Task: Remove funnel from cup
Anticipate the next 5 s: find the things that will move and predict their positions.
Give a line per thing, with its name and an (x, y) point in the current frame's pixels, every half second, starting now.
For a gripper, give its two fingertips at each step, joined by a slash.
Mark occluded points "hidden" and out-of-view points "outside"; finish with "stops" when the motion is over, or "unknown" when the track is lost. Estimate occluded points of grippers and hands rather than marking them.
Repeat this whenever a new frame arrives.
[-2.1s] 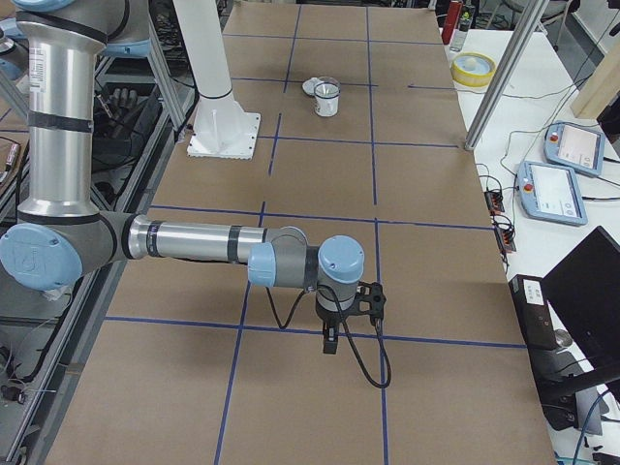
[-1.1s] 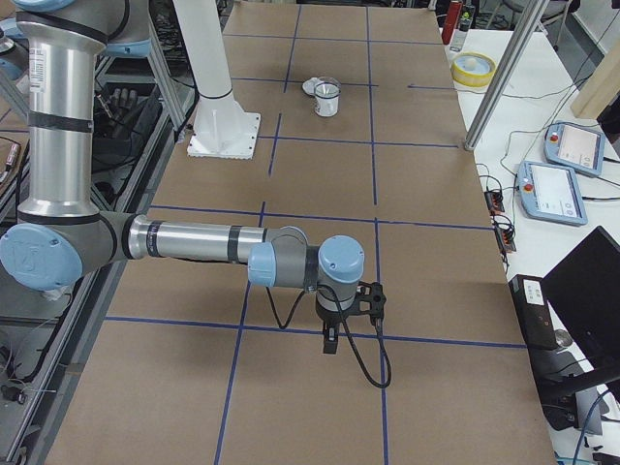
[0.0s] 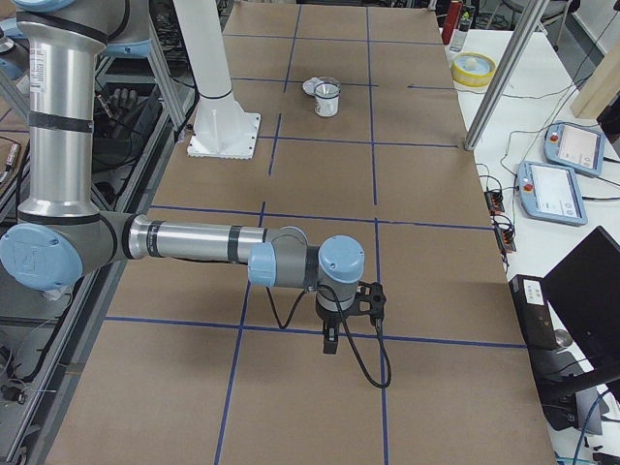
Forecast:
clear funnel: (327, 87) (327, 87) (327, 87) (327, 87) (327, 87) (331, 83) (348, 67) (365, 59) (385, 72) (405, 85) (410, 90)
robot's left gripper: outside (362, 39)/(362, 44) (340, 76)/(342, 86) (330, 92)/(331, 104) (328, 96)/(328, 101) (328, 94)/(328, 95) (342, 69)/(342, 69) (375, 54)/(376, 55) (409, 62)/(409, 61) (416, 80)/(417, 79) (414, 85)/(416, 85)

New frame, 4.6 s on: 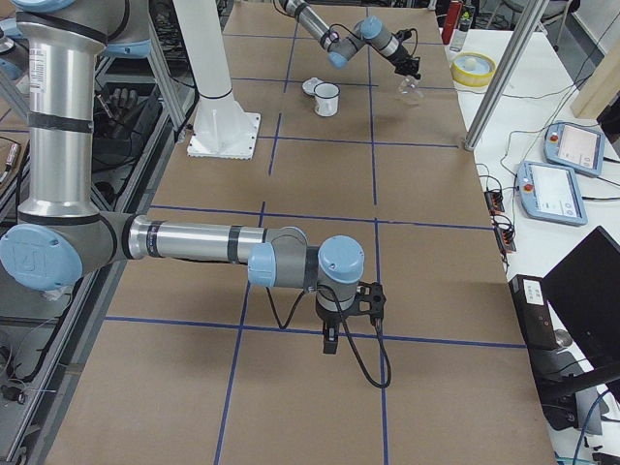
robot's left gripper: (417, 82)/(417, 81) (412, 86)/(417, 84) (404, 76)/(418, 73) (380, 50)/(389, 53) (341, 32)/(345, 39) (313, 50)/(314, 60) (314, 69)/(314, 79) (312, 76)/(311, 86) (312, 78)/(311, 88) (313, 80)/(312, 90) (313, 83)/(313, 90)

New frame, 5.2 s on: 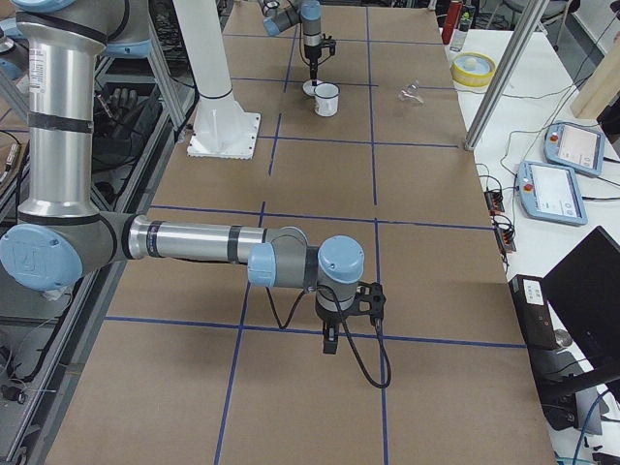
white round lid: (315, 87) (317, 80) (319, 73) (321, 65) (323, 63) (326, 63) (327, 72) (328, 82) (327, 86) stops
robot's left gripper: (313, 83)/(313, 89) (314, 83)/(313, 87) (317, 81)/(316, 85) (319, 65)/(319, 69) (320, 47)/(321, 51) (326, 62)/(327, 67) (329, 76)/(330, 81) (328, 80)/(329, 84) (323, 83)/(325, 88) stops

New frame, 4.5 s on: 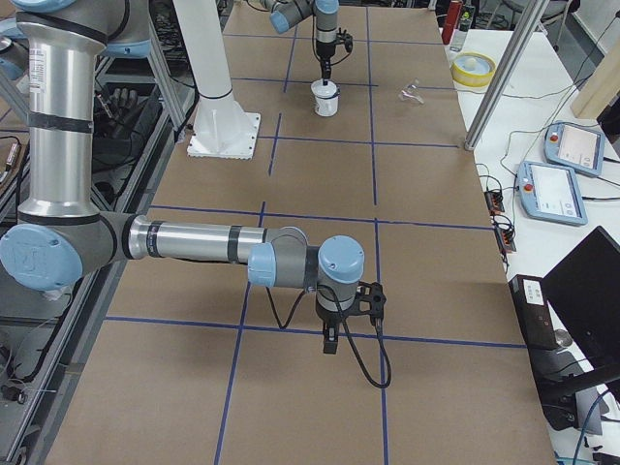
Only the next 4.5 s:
robot's left gripper: (323, 84)/(324, 88) (323, 84)/(324, 88) (324, 83)/(325, 87) (324, 82)/(325, 87) (327, 75)/(330, 85) (335, 63)/(338, 74) (357, 30)/(356, 40) outside outside outside

